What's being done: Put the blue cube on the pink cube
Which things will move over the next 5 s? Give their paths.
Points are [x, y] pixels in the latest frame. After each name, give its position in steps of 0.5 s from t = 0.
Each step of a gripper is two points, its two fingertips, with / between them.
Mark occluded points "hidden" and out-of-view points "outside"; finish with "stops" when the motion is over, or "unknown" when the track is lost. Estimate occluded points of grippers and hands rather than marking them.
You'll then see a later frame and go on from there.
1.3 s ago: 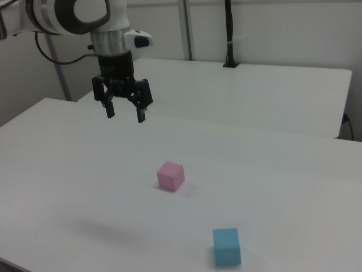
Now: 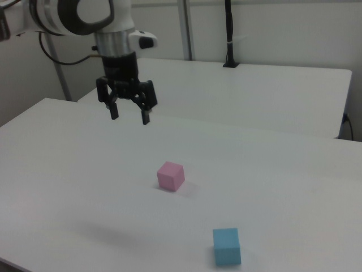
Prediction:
blue cube: [227, 246] [227, 246] [227, 247] [226, 247] [223, 245] [201, 216] [180, 187] [160, 160] [162, 162] stops
gripper: [146, 123]/[117, 119] [189, 153]/[155, 148] [233, 201]/[198, 199] [240, 229]/[205, 230] [236, 241]/[214, 243] [227, 221]/[206, 220] [173, 155]/[157, 152] [167, 157]/[152, 155] [169, 159]/[155, 156] [172, 158]/[158, 155] [178, 156]/[155, 152]

